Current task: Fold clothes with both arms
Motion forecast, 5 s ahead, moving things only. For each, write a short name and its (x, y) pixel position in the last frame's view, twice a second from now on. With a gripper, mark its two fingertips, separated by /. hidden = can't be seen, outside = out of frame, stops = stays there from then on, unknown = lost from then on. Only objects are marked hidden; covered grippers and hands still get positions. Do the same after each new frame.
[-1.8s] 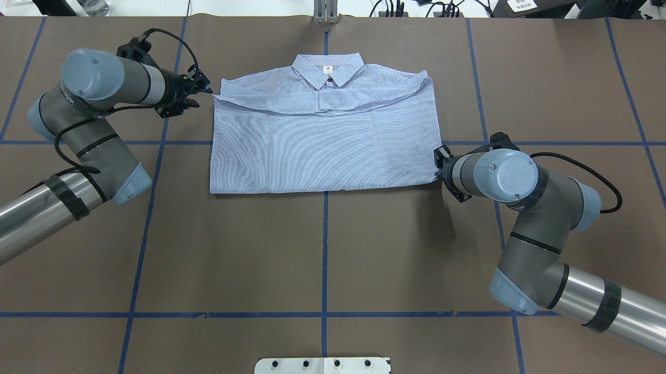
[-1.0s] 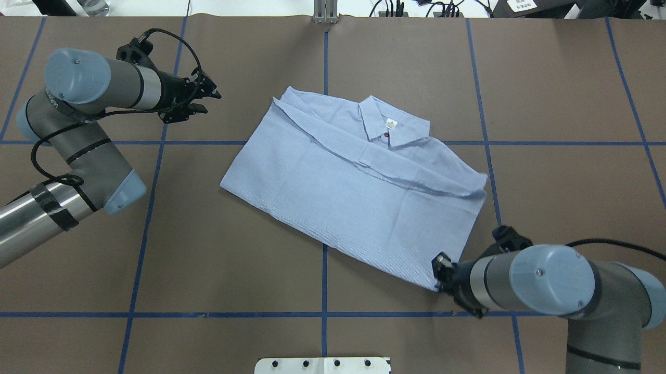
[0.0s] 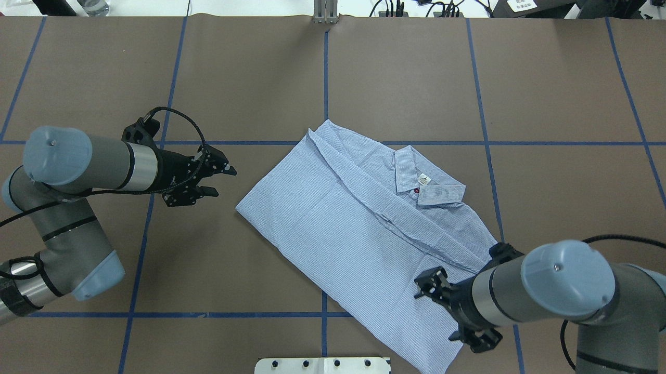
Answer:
light blue striped shirt: (383, 240) (383, 240) (383, 240) (383, 240) (361, 229) (321, 193) (317, 184) stops
robot's left gripper: (219, 193)/(236, 173) (244, 222)/(260, 202) (246, 222)/(261, 203) (249, 212)/(255, 205) (239, 170)/(239, 170) (241, 95)/(242, 95) (246, 64)/(252, 59) (202, 57)/(221, 42) (187, 63)/(206, 47) (181, 68)/(200, 52) (179, 72)/(198, 56)
robot's right gripper: (418, 298)/(449, 335) (420, 215)/(445, 255) (415, 205)/(438, 244) (413, 204)/(437, 243) (412, 204)/(436, 243) (407, 202)/(430, 241) (393, 188)/(416, 227) (362, 209)/(391, 242) (351, 259)/(394, 261) (339, 269)/(378, 255) (347, 272)/(383, 255)

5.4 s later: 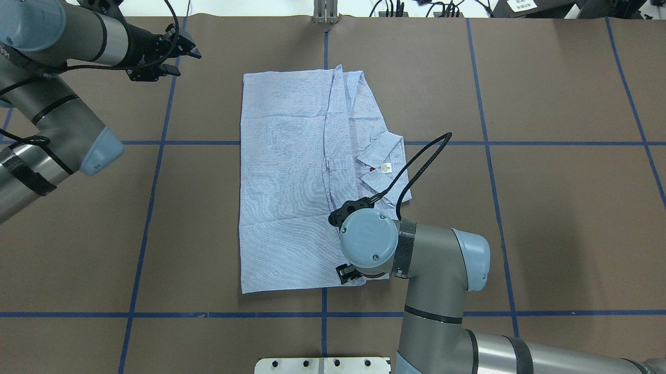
robot's right gripper: (356, 274)/(392, 257) (379, 266)/(415, 249) (402, 272)/(439, 254) (396, 272)/(434, 254) (363, 256)/(399, 239) (362, 242)/(398, 227) (392, 231)/(427, 216) (425, 225)/(461, 209) (396, 203)/(432, 189) (369, 187)/(403, 174) (385, 165)/(419, 153)

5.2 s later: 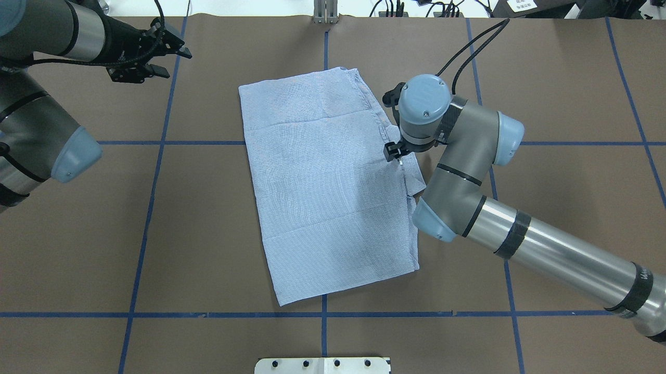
light blue striped shirt: (328, 185) (328, 185) (328, 185) (328, 185) (328, 185) (328, 185) (328, 185) (328, 185) (328, 185) (332, 196) (336, 208)
robot's left gripper: (168, 73)/(189, 55) (168, 73)/(189, 54) (169, 70)/(190, 51) (170, 71)/(190, 52) (174, 71)/(195, 52) (171, 72)/(192, 53) (169, 73)/(190, 53) (168, 73)/(189, 54) (169, 75)/(190, 56) (187, 93)/(208, 72) (234, 190)/(254, 168)
robot's right gripper: (397, 158)/(431, 145) (417, 145)/(452, 133) (405, 172)/(445, 179) (385, 206)/(417, 233) (404, 220)/(426, 253) (399, 239)/(420, 273) (399, 254)/(420, 287) (403, 267)/(411, 277) (406, 269)/(406, 270) (404, 278)/(404, 279) (397, 309)/(398, 309)

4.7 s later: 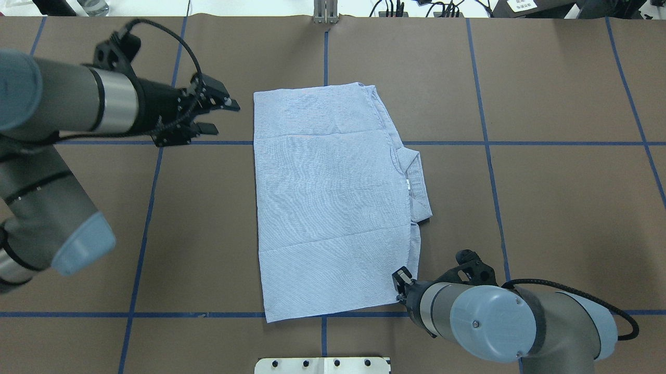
light blue striped shirt: (335, 204) (336, 212) (337, 218) (337, 218) (337, 218) (337, 218) (337, 218) (337, 218) (338, 220) (340, 235) (342, 250)
robot's left gripper: (215, 128)/(235, 107) (242, 237)/(261, 216) (244, 302)/(263, 281) (246, 337)/(264, 317) (252, 347)/(267, 330) (262, 336)/(262, 336) (263, 333)/(264, 333) (265, 333)/(265, 333) (271, 331)/(271, 330) (269, 332)/(270, 332) (265, 337)/(265, 336)
robot's right gripper: (401, 295)/(402, 295) (394, 319)/(395, 320) (389, 325)/(389, 326) (391, 324)/(392, 325) (392, 324)/(392, 324) (393, 323)/(394, 324) (394, 323)/(394, 323) (394, 321)/(395, 322) (394, 310)/(395, 310) (407, 311)/(408, 312) (421, 331)/(421, 331)

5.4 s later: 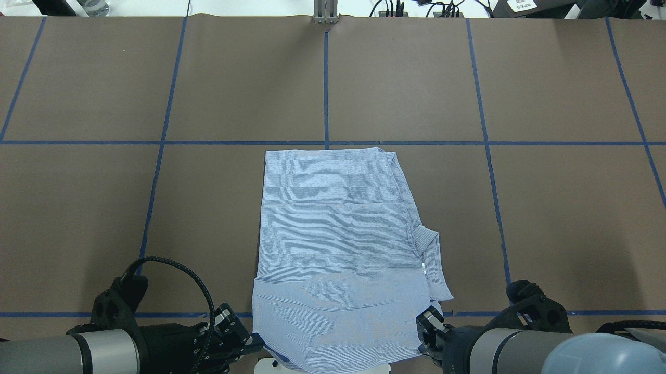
light blue striped shirt: (343, 263) (343, 247) (342, 234) (342, 230) (341, 225) stops
robot's left gripper: (261, 339)/(262, 339) (258, 320)/(258, 320) (269, 255)/(269, 255) (273, 215)/(274, 215) (278, 185)/(278, 185) (277, 168)/(277, 168) (275, 158)/(275, 157) (253, 144)/(268, 127) (226, 130)/(244, 116) (130, 122)/(152, 119) outside/(13, 112)
robot's right gripper: (424, 346)/(425, 347) (429, 308)/(430, 308) (415, 251)/(415, 252) (409, 218)/(409, 219) (402, 196)/(403, 197) (400, 184)/(401, 185) (377, 155)/(387, 167) (368, 115)/(392, 143) (406, 108)/(435, 134) (503, 99)/(540, 115) (620, 102)/(662, 107)

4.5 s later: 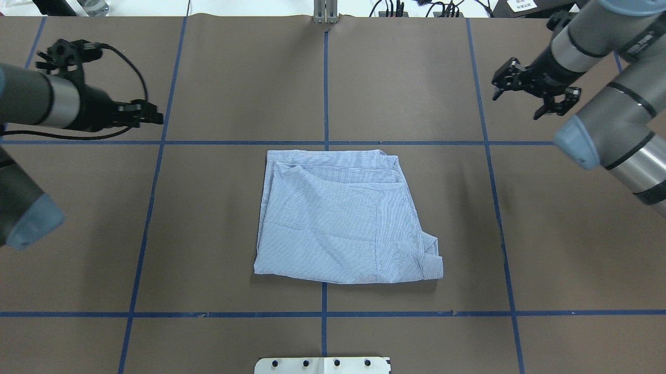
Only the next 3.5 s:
robot's left gripper: (141, 123)/(163, 119) (0, 103)/(24, 113) outside outside outside outside outside outside
robot's right gripper: (492, 99)/(529, 117) (610, 102)/(651, 107) outside outside outside outside outside outside

